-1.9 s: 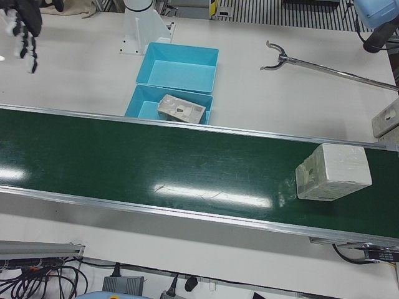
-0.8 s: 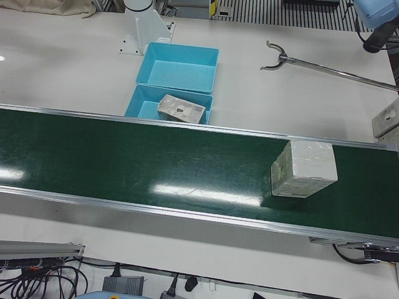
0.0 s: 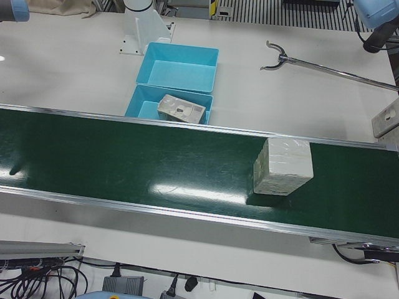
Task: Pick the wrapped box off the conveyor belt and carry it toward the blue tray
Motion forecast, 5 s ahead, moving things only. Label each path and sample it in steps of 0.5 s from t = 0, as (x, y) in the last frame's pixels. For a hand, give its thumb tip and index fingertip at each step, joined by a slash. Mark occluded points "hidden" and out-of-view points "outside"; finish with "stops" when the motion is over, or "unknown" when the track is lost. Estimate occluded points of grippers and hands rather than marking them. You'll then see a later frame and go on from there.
plastic-wrapped white box: (281, 167) (268, 165) (255, 164) (242, 162) (229, 161) (217, 159) (203, 158) (190, 156) (177, 155) (165, 153) (152, 152)

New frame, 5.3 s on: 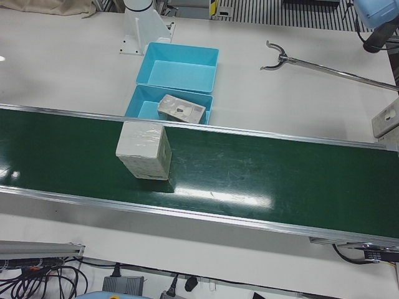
plastic-wrapped white box: (145, 151) (133, 150) (121, 148) (110, 147) (98, 145) (86, 144) (76, 143) (65, 141) (53, 140) (42, 139) (32, 137)

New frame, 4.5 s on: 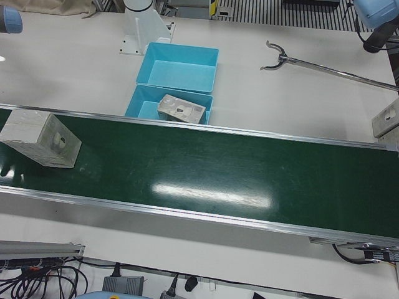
plastic-wrapped white box: (42, 139) (32, 138) (22, 136) (13, 134) (10, 126) (18, 106) (48, 84) (80, 61) (110, 41) (119, 50) (130, 64)
five-fingered robot hand: outside outside (8, 100)/(0, 139) (10, 103)/(0, 140) (10, 101)/(2, 138) (6, 90)/(7, 130) (33, 69)/(37, 109) (62, 47)/(69, 86) (90, 26)/(100, 64) (97, 31)/(113, 49) (102, 29)/(109, 54)

